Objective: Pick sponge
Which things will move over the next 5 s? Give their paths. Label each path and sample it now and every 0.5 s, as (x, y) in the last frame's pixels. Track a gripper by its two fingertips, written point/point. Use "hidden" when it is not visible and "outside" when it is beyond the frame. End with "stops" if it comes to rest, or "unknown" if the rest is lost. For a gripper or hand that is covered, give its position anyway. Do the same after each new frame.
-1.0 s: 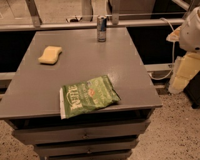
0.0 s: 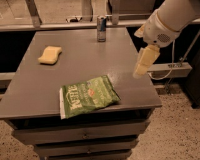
yellow sponge: (50, 55) (50, 55) (50, 55) (50, 55) (50, 55) (50, 55) (50, 54) (51, 53) (51, 52) (59, 45) (66, 38)
robot gripper: (136, 77)/(134, 71) (125, 72)/(123, 66) (113, 67)/(111, 61) (96, 63)/(95, 57) (75, 58)/(74, 52) (59, 59)/(60, 52) (52, 60)/(53, 53) (49, 61)/(49, 55) (49, 61)/(48, 55) (56, 55)/(55, 50) (62, 50)/(62, 44)

